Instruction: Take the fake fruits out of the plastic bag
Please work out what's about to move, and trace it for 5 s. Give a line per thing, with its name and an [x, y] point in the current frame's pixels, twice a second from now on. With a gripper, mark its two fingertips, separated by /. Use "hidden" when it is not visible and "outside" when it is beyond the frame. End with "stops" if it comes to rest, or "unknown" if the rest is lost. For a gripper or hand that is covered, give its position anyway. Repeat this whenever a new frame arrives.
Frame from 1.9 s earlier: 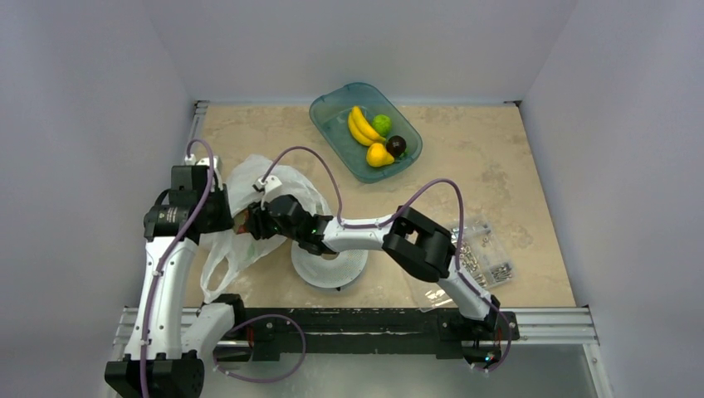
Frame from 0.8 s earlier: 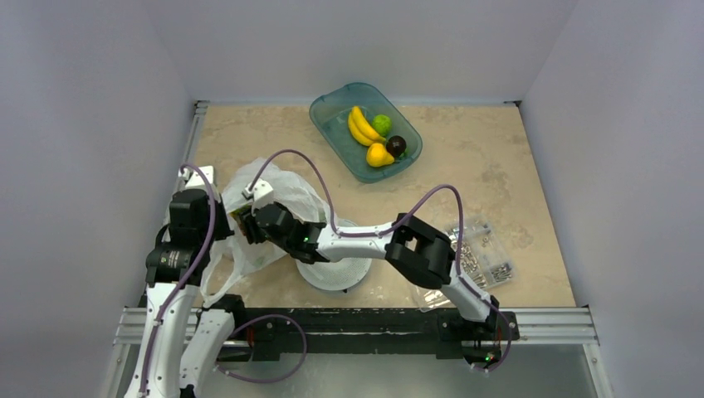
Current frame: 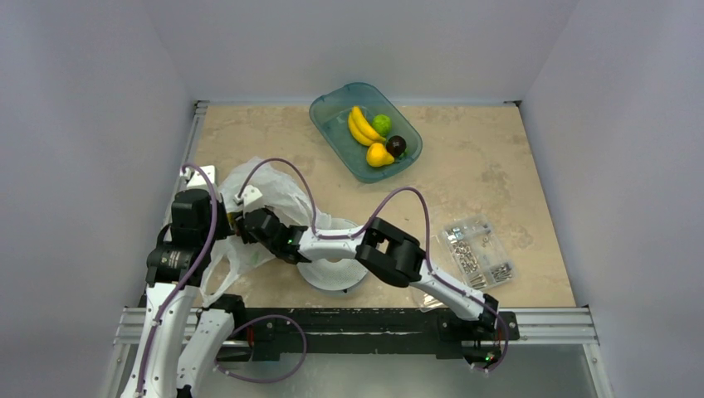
bunch of red grapes: hidden [249, 227] [257, 227] [297, 188] [334, 154] [354, 144] [351, 153] stops
robot's right gripper: [239, 224]/[249, 218] [245, 214]/[245, 214] [251, 208]/[251, 208] [290, 180]/[290, 180] [357, 117]/[357, 117] [358, 118]/[358, 118] [347, 137]/[358, 134] [326, 156]/[346, 148] [273, 244]/[284, 223] [255, 227]/[268, 204] [249, 204]/[263, 181]

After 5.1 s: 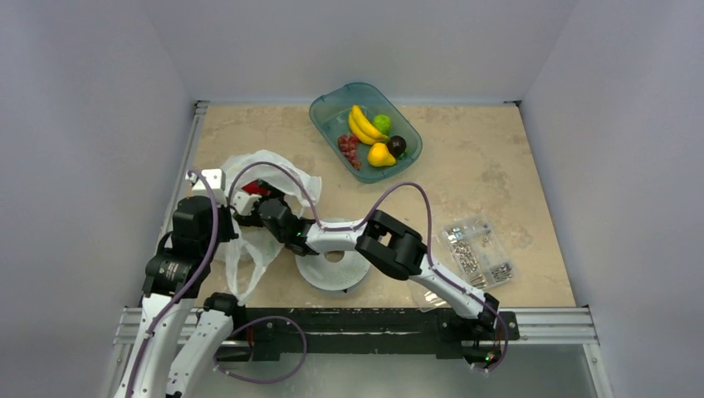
white plastic bag: [262, 210] [263, 211] [264, 209] [265, 209] [262, 212] [263, 212] [274, 209] [271, 216] [276, 217] [273, 220] [269, 219]
red apple: [255, 189] hidden hidden [254, 196] hidden hidden [260, 203] hidden hidden hidden [279, 197]
robot's left gripper: [229, 216]/[229, 216] [236, 216]/[236, 216] [235, 216]/[235, 216] [238, 216]/[240, 216] [203, 189]/[227, 182] [224, 179]/[232, 174] [253, 183]/[259, 181] [245, 175]/[270, 169] [223, 234]/[255, 223] [240, 265]/[242, 264] [241, 265]/[241, 265]
robot's right gripper: [249, 204]/[262, 181] [253, 196]/[256, 192] [268, 191]/[268, 191] [259, 210]/[259, 210] [255, 222]/[256, 220] [259, 206]/[261, 205] [262, 207]/[265, 205] [260, 211]/[264, 209] [261, 217]/[270, 210] [260, 217]/[277, 204] [265, 218]/[282, 195]

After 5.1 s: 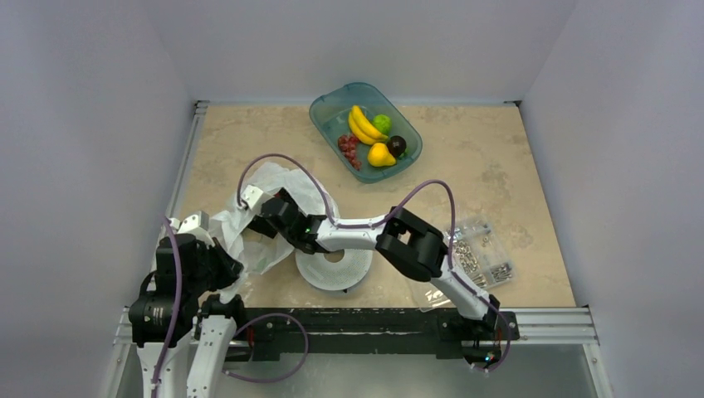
red apple: [279, 197] hidden hidden [305, 156] [323, 133] [341, 112] [334, 117] stops
robot's right gripper: [265, 216]/[281, 193] [267, 211]/[276, 196] [255, 217]/[268, 200] [284, 191]/[299, 177] [351, 117]/[370, 114] [335, 120]/[351, 116] [330, 123]/[354, 118] [308, 146]/[333, 140] [259, 228]/[275, 214] [251, 235]/[263, 226] [236, 225]/[255, 212]

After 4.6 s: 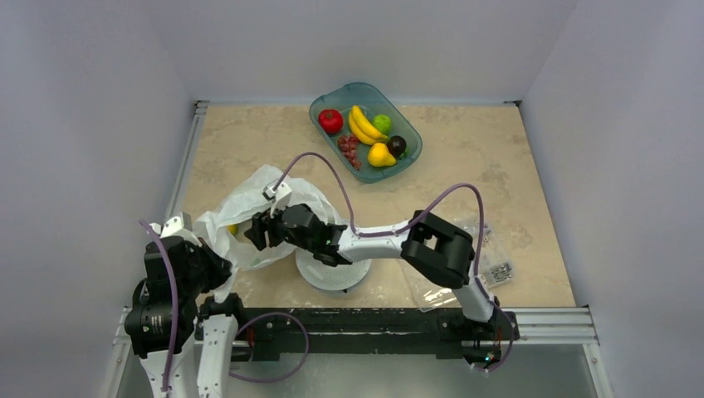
white plastic bag: [267, 220] [260, 220] [253, 219] [247, 219] [252, 216] [271, 211] [284, 214] [288, 212] [286, 213] [287, 209] [288, 204]
yellow lemon: [232, 229] hidden hidden hidden hidden hidden hidden [253, 213] [253, 213] hidden hidden
robot's left gripper: [230, 263]/[230, 263] [232, 264]/[232, 264] [237, 264]/[237, 264] [238, 264]/[238, 264] [240, 264]/[240, 264] [253, 263]/[253, 263] [250, 264]/[253, 263] [219, 189]/[243, 180] [249, 167]/[264, 158] [271, 181]/[282, 176] [279, 186]/[289, 181]
robot's right gripper: [246, 233]/[260, 223] [232, 222]/[253, 209] [220, 225]/[245, 207] [214, 213]/[226, 205] [249, 190]/[250, 189] [293, 167]/[293, 167] [264, 206]/[271, 202] [264, 207]/[281, 200] [264, 201]/[289, 192] [271, 196]/[299, 185] [269, 196]/[292, 185]

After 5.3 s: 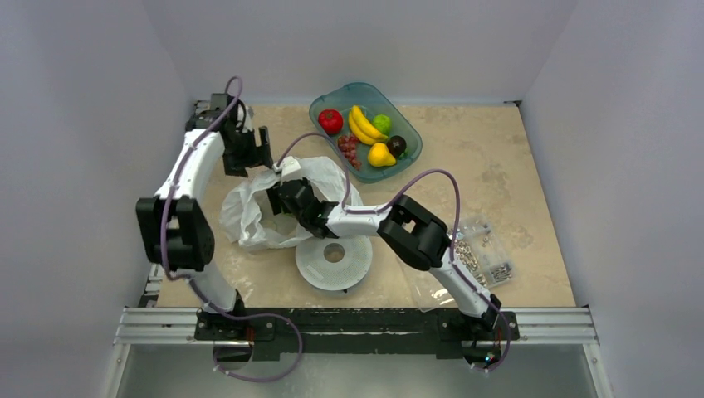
white plastic bag: [288, 203] [293, 206] [292, 207] [285, 199] [272, 181] [279, 185] [283, 204] stops
large green apple: hidden [290, 213] [287, 216] [282, 220] [289, 187] [297, 169] [303, 168] [365, 140] [371, 161] stops
yellow lemon: hidden [259, 210] [259, 211] hidden [250, 184] [249, 176] hidden hidden hidden hidden hidden
robot's left gripper: [250, 175]/[274, 169] [239, 210]/[265, 204] [252, 236]/[256, 235] [243, 214]/[243, 214] [215, 154]/[215, 154] [226, 210]/[226, 210] [220, 233]/[220, 233] [230, 237]/[230, 237] [238, 244]/[238, 244] stops
robot's right gripper: [274, 195]/[292, 187] [276, 199]/[295, 190] [265, 206]/[284, 195] [260, 218]/[276, 206] [268, 181]/[283, 171] [274, 166]/[288, 155] [285, 160]/[302, 150] [350, 124]/[370, 123] [355, 153]/[374, 151] [359, 155]/[381, 152] [344, 148]/[370, 141]

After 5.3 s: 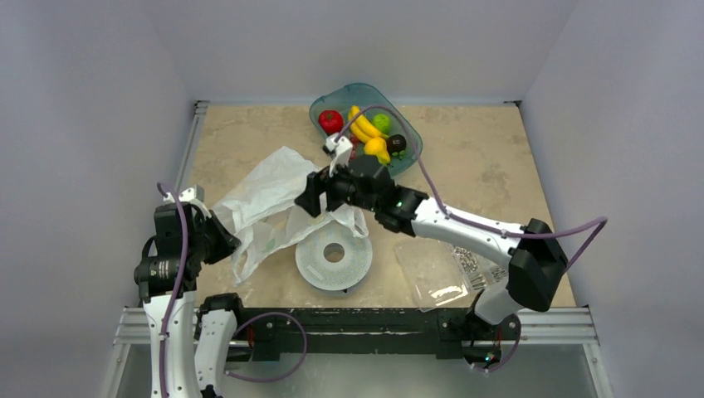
white plastic bag: [285, 207] [282, 206] [282, 205] [283, 203] [287, 198] [283, 196] [286, 194] [292, 193] [290, 192] stops
robot's left gripper: [239, 242]/[239, 242] [237, 235]/[240, 233] [201, 191]/[220, 179] [208, 199]/[217, 196] [239, 206]/[244, 204] [252, 208]/[255, 207] [242, 204]/[251, 202] [218, 217]/[240, 206] [234, 242]/[238, 239] [206, 207]/[223, 198] [227, 170]/[233, 167]
robot's right gripper: [296, 199]/[314, 186] [276, 230]/[280, 226] [263, 221]/[269, 217] [257, 216]/[266, 210] [255, 216]/[272, 205] [252, 215]/[276, 199] [265, 204]/[273, 200] [264, 203]/[270, 200] [260, 211]/[277, 200] [271, 193]/[283, 187] [269, 195]/[283, 187]

